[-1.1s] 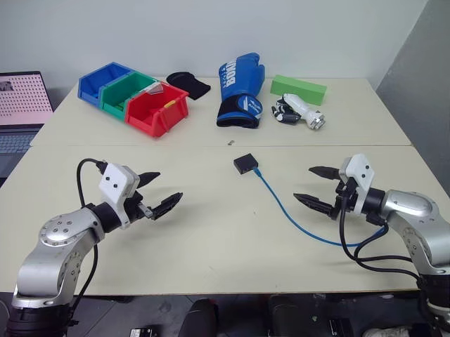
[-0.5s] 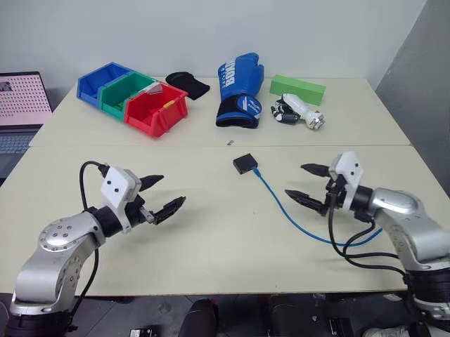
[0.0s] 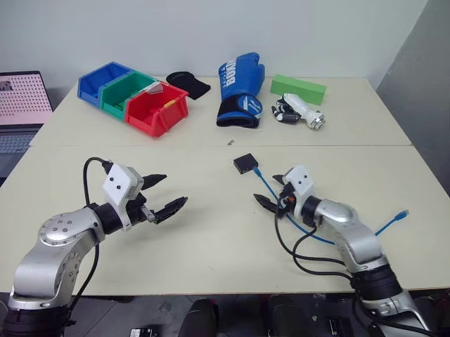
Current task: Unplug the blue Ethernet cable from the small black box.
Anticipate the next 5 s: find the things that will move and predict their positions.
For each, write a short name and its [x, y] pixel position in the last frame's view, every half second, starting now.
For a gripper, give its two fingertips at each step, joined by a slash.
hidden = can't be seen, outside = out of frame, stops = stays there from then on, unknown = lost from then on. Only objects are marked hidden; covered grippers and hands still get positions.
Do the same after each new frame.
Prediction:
small black box: [245, 164] [245, 164] [235, 168] [218, 183] [206, 198] [207, 201] [212, 206] [215, 206] [214, 204] [214, 204] [214, 208]
blue Ethernet cable: [321, 239] [321, 239] [319, 238] [315, 231] [313, 223] [314, 223] [316, 228] [318, 230] stops
left gripper: [167, 176]/[188, 197] [173, 180]/[191, 204] [176, 182]/[193, 203] [189, 186]/[202, 200] [205, 190]/[212, 201] [208, 196]/[211, 204] [212, 202]/[214, 209] [215, 203]/[217, 209] [214, 201]/[216, 208] [214, 201]/[216, 208] [215, 205]/[217, 212]
right gripper: [271, 176]/[253, 194] [261, 172]/[244, 182] [253, 171]/[247, 178] [239, 178]/[238, 184] [229, 185]/[229, 191] [229, 186]/[230, 192] [239, 177]/[238, 195] [233, 184]/[230, 199] [228, 192]/[226, 205] [229, 195]/[226, 204] [230, 200]/[228, 207]

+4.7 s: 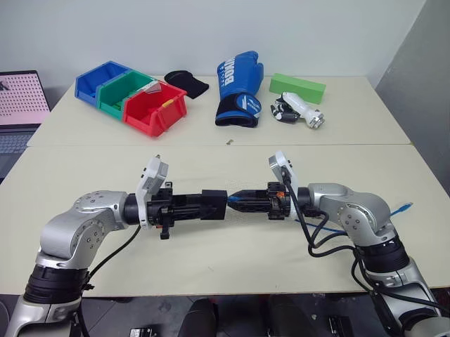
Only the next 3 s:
small black box: [214, 204] [215, 210] [203, 202] [194, 192] [152, 174] [128, 169] [131, 176]
blue Ethernet cable: [319, 227] [320, 228] [342, 231] [353, 232] stops
left gripper: [214, 201]/[216, 209] [216, 207]/[217, 214] [204, 199]/[207, 206] [195, 189]/[199, 196] [152, 170]/[157, 177] [126, 165]/[136, 171] [125, 172]/[146, 177]
right gripper: [229, 197]/[226, 204] [231, 202]/[229, 209] [274, 176]/[270, 181] [295, 158]/[286, 169] [257, 158]/[248, 176] [230, 163]/[223, 185] [227, 169]/[221, 192]

